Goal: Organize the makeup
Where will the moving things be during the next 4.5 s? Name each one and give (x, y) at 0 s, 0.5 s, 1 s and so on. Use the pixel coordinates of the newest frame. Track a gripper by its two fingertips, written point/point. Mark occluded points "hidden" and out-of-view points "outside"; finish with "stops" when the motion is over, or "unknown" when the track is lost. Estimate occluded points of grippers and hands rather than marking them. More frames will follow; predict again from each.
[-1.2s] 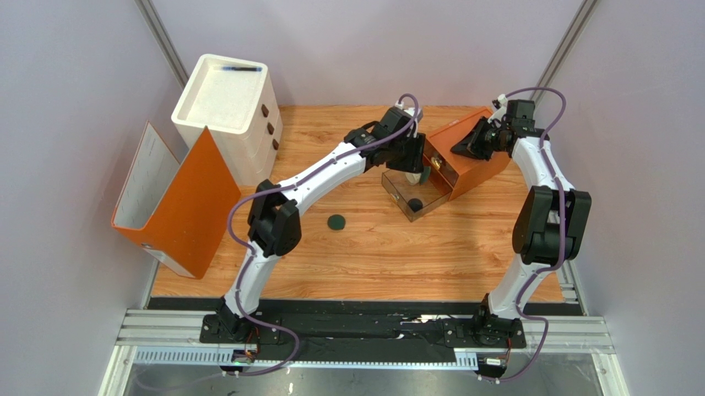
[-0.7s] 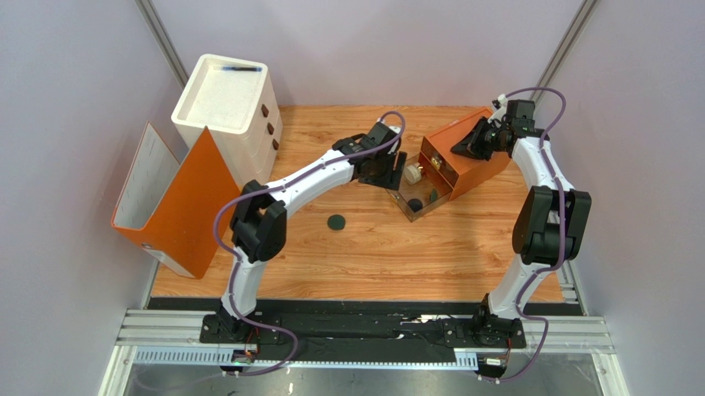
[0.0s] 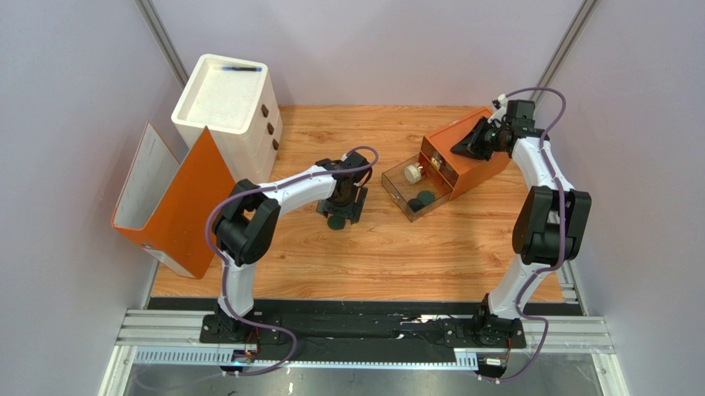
dark green round compact: (336, 222) (342, 218) (373, 185) hidden (422, 196) (422, 196) hidden hidden hidden hidden
clear plastic drawer: (418, 188) (418, 188) (418, 188) (418, 188) (418, 188) (423, 185) (448, 172) (452, 169) stops
left gripper: (325, 217)/(354, 222) (339, 219)/(346, 220) (373, 186)/(379, 188) (391, 183)/(402, 185) (387, 189)/(391, 190) (388, 196)/(392, 197) (433, 191)/(437, 189) (435, 186)/(438, 184) (404, 183)/(408, 182) (361, 206)/(371, 200)
right gripper: (452, 150)/(455, 153) (452, 150)/(455, 153) (452, 150)/(455, 153) (452, 150)/(455, 153) (452, 150)/(455, 153) (452, 150)/(455, 153) (452, 150)/(455, 153) (452, 150)/(455, 153) (453, 156)/(458, 159) (452, 138)/(475, 148)

